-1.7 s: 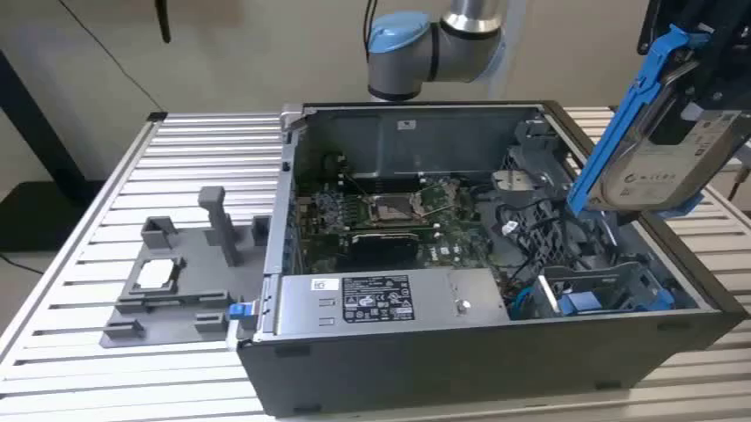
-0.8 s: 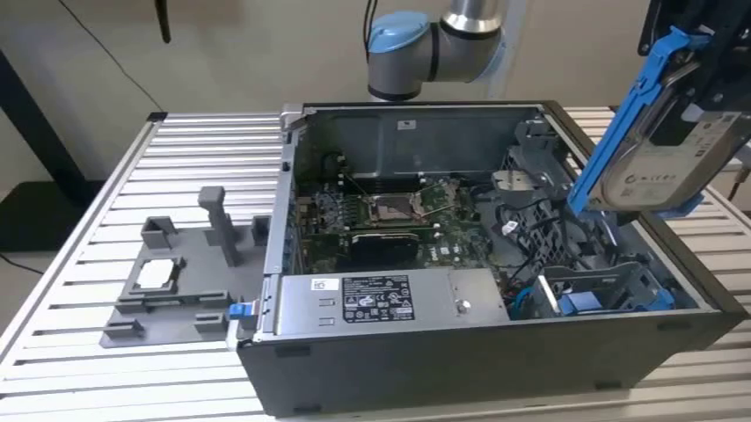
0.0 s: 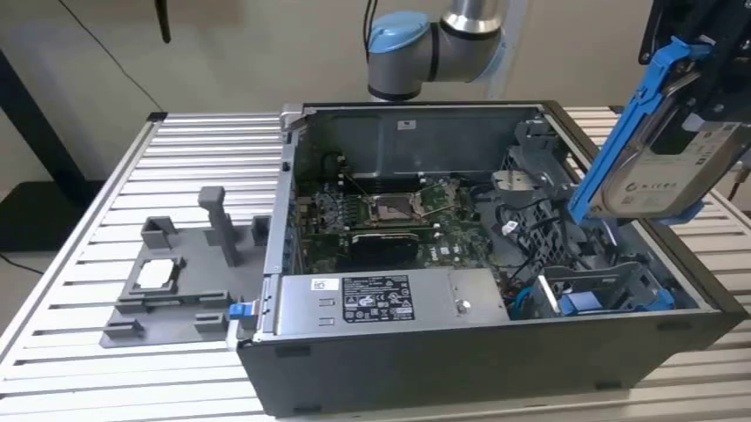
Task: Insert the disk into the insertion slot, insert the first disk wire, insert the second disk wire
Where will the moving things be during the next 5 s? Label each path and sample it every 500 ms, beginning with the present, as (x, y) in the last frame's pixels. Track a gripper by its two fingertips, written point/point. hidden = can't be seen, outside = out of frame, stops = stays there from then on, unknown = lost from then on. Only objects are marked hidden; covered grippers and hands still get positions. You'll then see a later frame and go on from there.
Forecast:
hard disk in blue caddy: (678, 142) (679, 145) (679, 148) (681, 153) (683, 161) (685, 170) (686, 183) (682, 193) (674, 203) (668, 209) (662, 216)
gripper: (644, 134)/(662, 151) (645, 139)/(662, 157) (645, 139)/(662, 157) (646, 143)/(664, 161) (649, 151)/(667, 170) (652, 162)/(670, 182) (654, 175)/(672, 196) (649, 185)/(667, 206) (643, 194)/(660, 214) (637, 202)/(653, 223) (632, 210)/(647, 231)

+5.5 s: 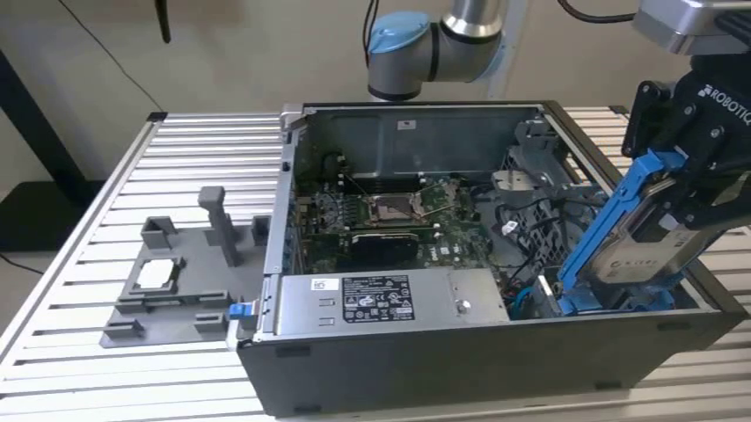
hard disk in blue caddy: (652, 226) (647, 227) (640, 230) (636, 235) (631, 240) (627, 245) (623, 250) (619, 256) (613, 262) (603, 273) (594, 287)
gripper: (625, 216)/(640, 236) (618, 216)/(632, 236) (614, 218)/(627, 238) (611, 220)/(624, 240) (608, 226)/(620, 247) (603, 233)/(615, 253) (599, 239)/(611, 259) (595, 246)/(606, 265) (592, 249)/(604, 269) (594, 241)/(609, 267) (600, 231)/(616, 258)

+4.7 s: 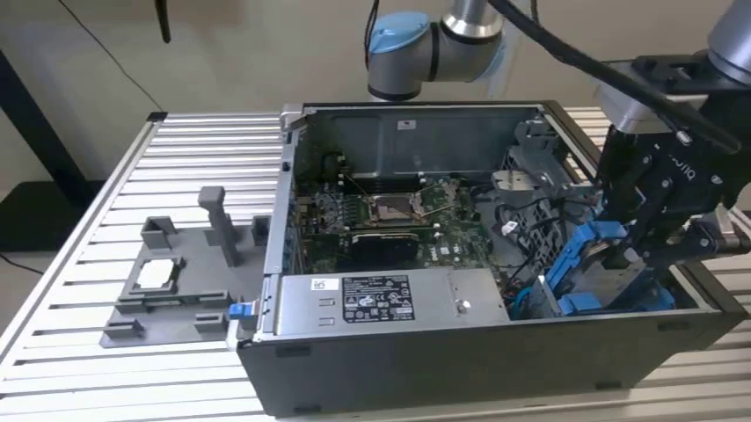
hard disk in blue caddy: (598, 278) (590, 293) (582, 308) (577, 318) stops
gripper: (597, 235)/(613, 261) (601, 225)/(621, 255) (601, 213)/(625, 252) (601, 205)/(624, 244) (603, 204)/(626, 243) (607, 204)/(631, 243) (614, 203)/(639, 241) (615, 201)/(641, 239) (610, 197)/(635, 234) stops

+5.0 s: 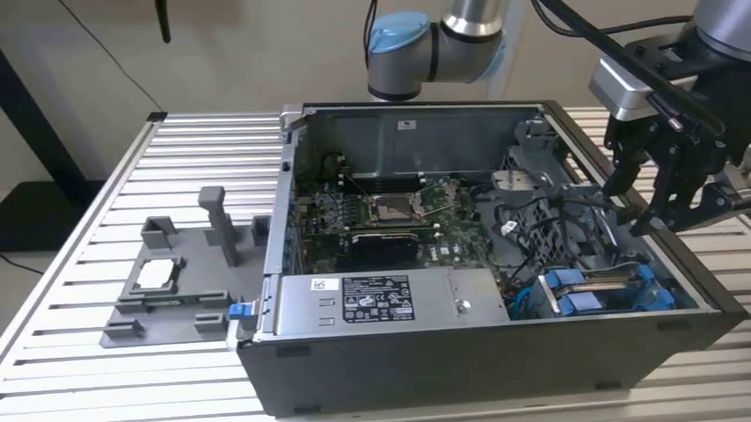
gripper: (613, 194)/(639, 230) (616, 196)/(643, 232) (619, 203)/(640, 229) (619, 205)/(638, 228) (620, 208)/(633, 223) (621, 210)/(634, 224) (620, 209)/(633, 222) (625, 212)/(631, 219) (625, 212)/(631, 219) (626, 214)/(632, 220) (629, 217)/(635, 224)

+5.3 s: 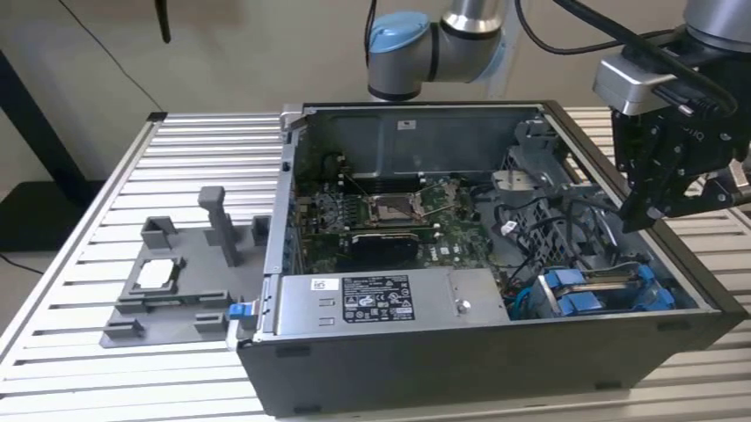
gripper: (630, 219)/(637, 226) (630, 222)/(636, 228) (624, 225)/(631, 232) (624, 229)/(630, 236) (626, 234)/(633, 241) (628, 238)/(635, 246) (627, 243)/(633, 250) (625, 246)/(630, 254) (624, 248)/(629, 255) (627, 248)/(632, 256) (629, 244)/(635, 251)

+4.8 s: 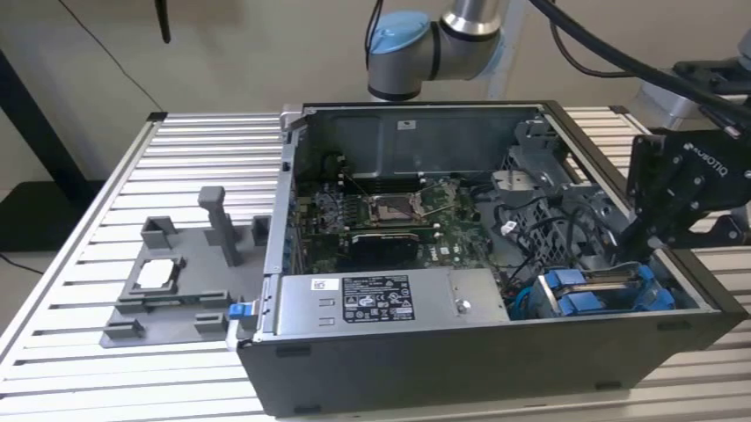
gripper: (628, 245)/(633, 253) (629, 246)/(634, 254) (625, 252)/(630, 260) (624, 254)/(629, 261) (622, 257)/(628, 265) (621, 259)/(626, 267) (620, 260)/(625, 268) (619, 261)/(624, 269) stops

